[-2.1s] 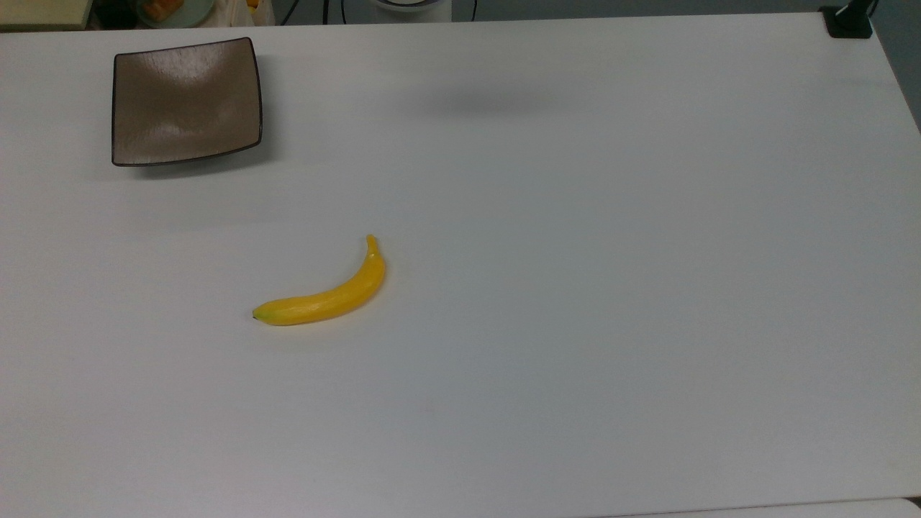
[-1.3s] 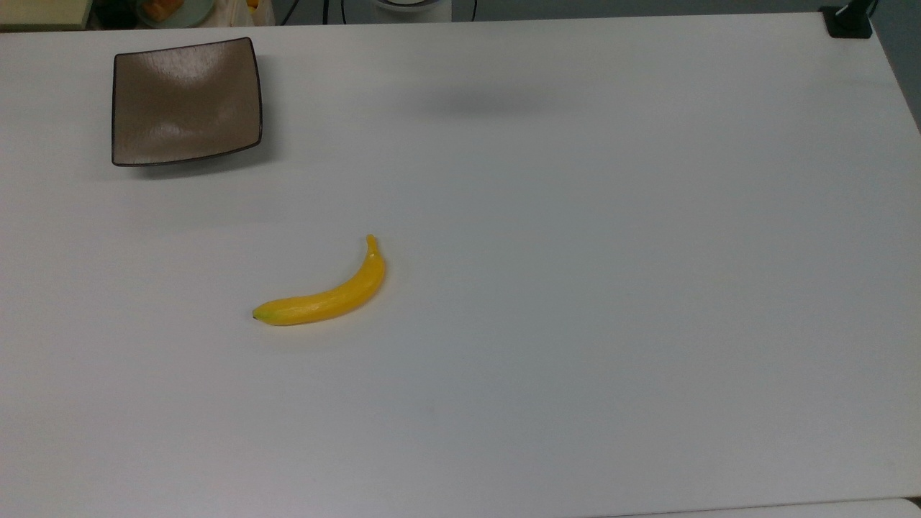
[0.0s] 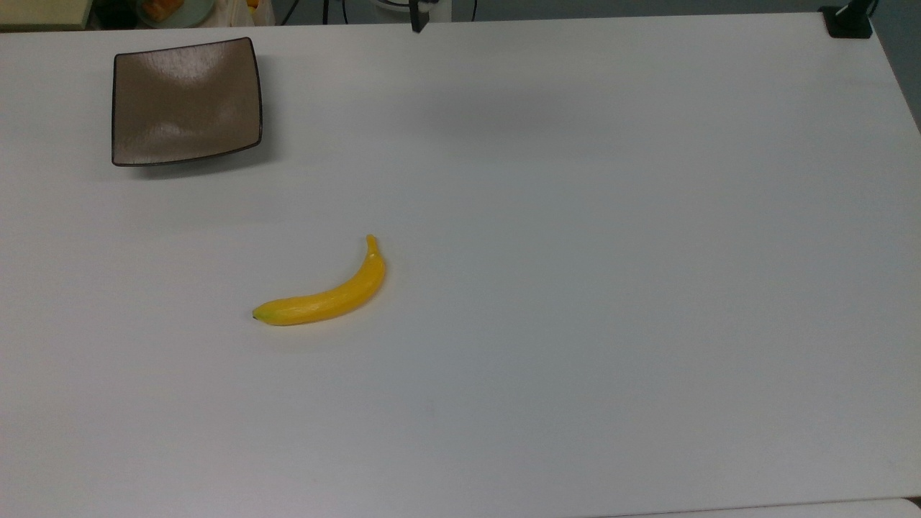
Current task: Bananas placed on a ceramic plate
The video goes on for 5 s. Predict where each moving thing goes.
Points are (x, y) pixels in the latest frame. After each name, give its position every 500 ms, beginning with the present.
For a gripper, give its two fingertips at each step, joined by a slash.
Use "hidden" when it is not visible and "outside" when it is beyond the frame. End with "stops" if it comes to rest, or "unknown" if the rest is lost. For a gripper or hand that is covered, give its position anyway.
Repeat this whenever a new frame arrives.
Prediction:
yellow banana: (332, 295) (332, 295) (332, 295) (332, 295) (332, 295) (332, 295) (332, 295) (332, 295) (327, 304) (315, 298) (287, 210)
gripper: outside/(416, 26) (336, 73)/(395, 112) (325, 138)/(378, 180) (329, 178)/(378, 222) (329, 227)/(375, 271) (329, 256)/(372, 298) (327, 268)/(369, 310) (328, 281)/(368, 321) (337, 297)/(353, 314) (330, 293)/(345, 308) (302, 203)/(322, 217)

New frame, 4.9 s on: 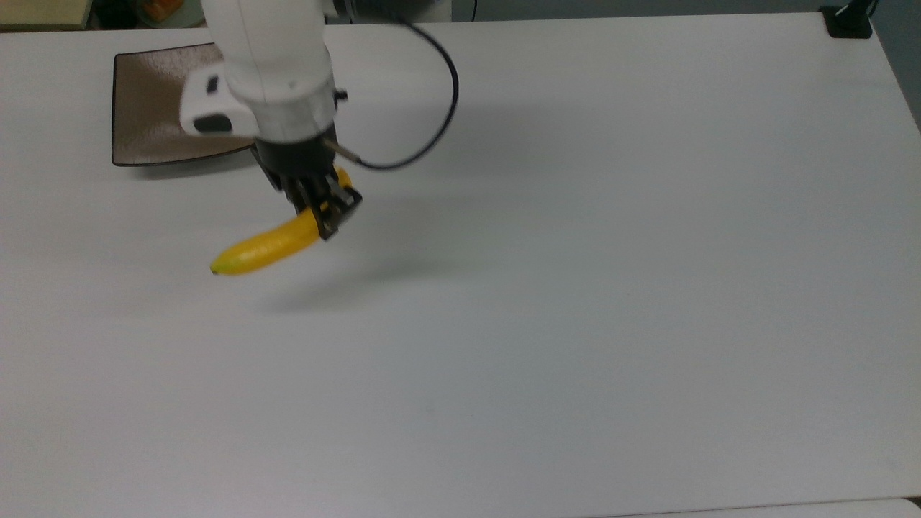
yellow banana: (294, 229) (250, 110) (205, 38) (184, 40) (173, 63) (171, 87) (170, 101) (174, 105) (185, 105) (183, 99) (183, 98)
gripper: (310, 225)/(328, 239) (271, 91)/(296, 99) (219, 13)/(244, 20) (193, 17)/(216, 24) (180, 39)/(202, 47) (177, 64)/(197, 72) (182, 84)/(202, 93) (181, 87)/(200, 96) (163, 74)/(217, 101) (161, 56)/(221, 84) outside/(291, 21)

